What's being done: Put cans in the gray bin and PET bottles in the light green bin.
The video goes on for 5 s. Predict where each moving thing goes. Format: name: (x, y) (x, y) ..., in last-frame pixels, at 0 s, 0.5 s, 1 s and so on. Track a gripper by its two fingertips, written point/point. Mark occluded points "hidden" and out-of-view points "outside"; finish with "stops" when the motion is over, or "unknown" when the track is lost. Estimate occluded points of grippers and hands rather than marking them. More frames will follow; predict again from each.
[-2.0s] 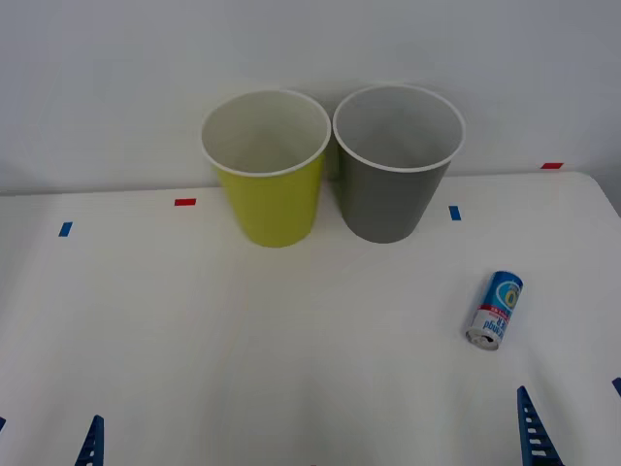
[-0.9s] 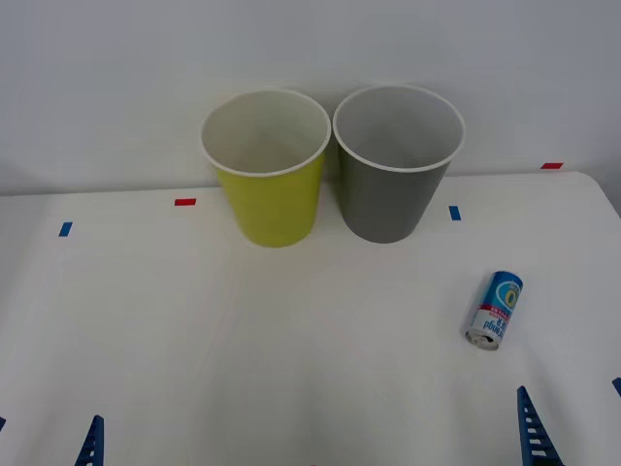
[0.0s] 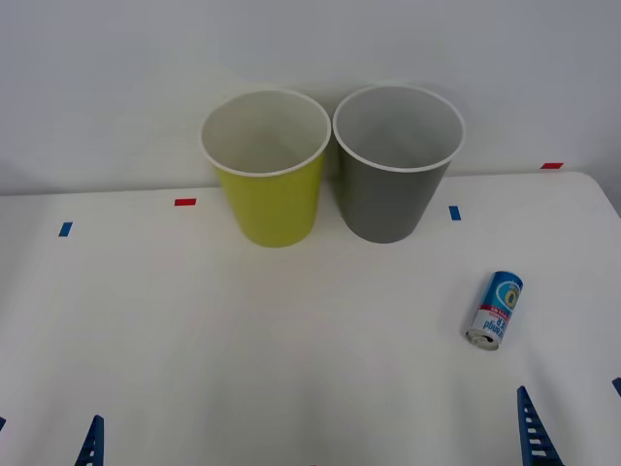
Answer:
robot's right gripper: (527, 394)/(614, 385) (525, 397)/(612, 389) (529, 391)/(617, 388) (511, 370)/(594, 365) (512, 327)/(594, 322) (521, 283)/(599, 281) (528, 270)/(598, 286) (538, 275)/(607, 304) (528, 278)/(587, 317) (521, 282)/(579, 323) (511, 275)/(566, 318)

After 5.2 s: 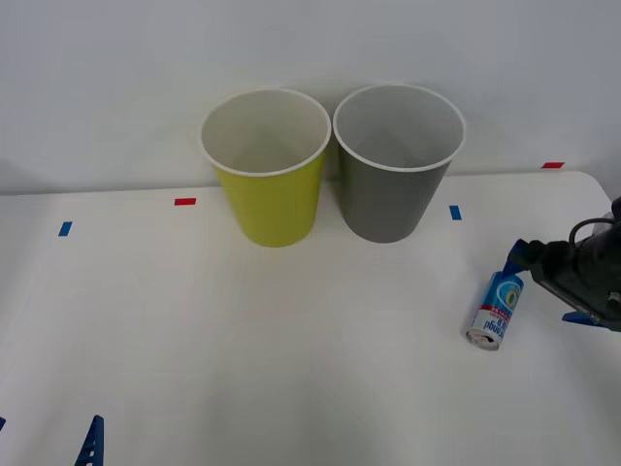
blue and white drink can: (495, 311) (495, 311) (495, 311) (495, 311) (495, 311) (497, 312) (500, 314) (502, 316) (510, 318) (519, 314) (535, 291)
robot's right gripper: (506, 275)/(562, 314) (502, 280)/(559, 318) (486, 279)/(542, 314) (483, 278)/(537, 315) (481, 283)/(537, 317) (487, 285)/(544, 317) (476, 287)/(533, 317) (483, 293)/(528, 316) (510, 303)/(513, 304) (516, 297)/(518, 297) (524, 274)/(527, 275)

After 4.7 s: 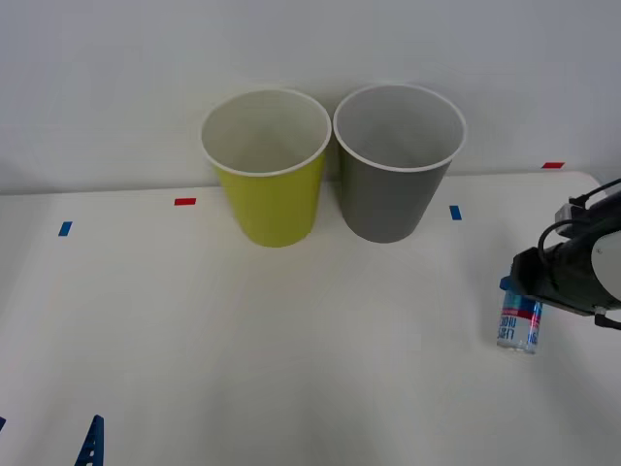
blue and white drink can: (522, 312) (540, 281) (554, 251) (554, 211) (522, 160) (477, 92) (440, 60) (429, 50) (426, 51) (419, 53) (411, 53)
robot's right gripper: (516, 291)/(519, 291) (530, 262)/(533, 262) (540, 230)/(543, 229) (542, 185)/(546, 185) (516, 142)/(520, 141) (465, 61)/(469, 60) (432, 33)/(436, 32) (420, 22)/(423, 21) (419, 23)/(422, 23) (412, 26)/(415, 25) (391, 30)/(418, 26)

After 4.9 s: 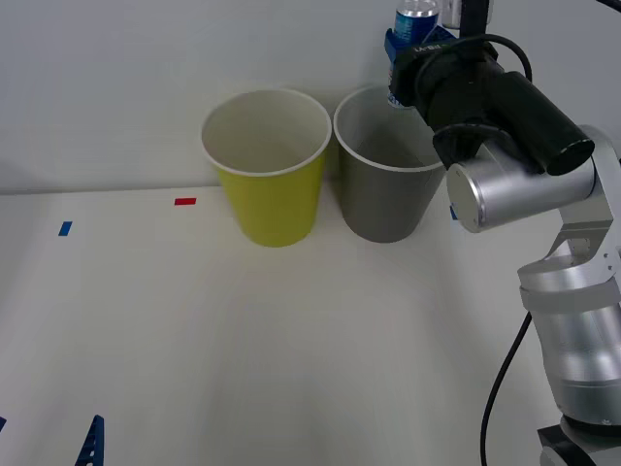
robot's right gripper: (396, 30)/(415, 27) (361, 35)/(433, 21) (389, 43)/(469, 29) (443, 72)/(533, 60) (464, 96)/(554, 87) (487, 165)/(577, 155) (499, 220)/(587, 207) (500, 241)/(587, 228) (528, 309)/(615, 301) (533, 373)/(619, 369) (510, 393)/(593, 390)

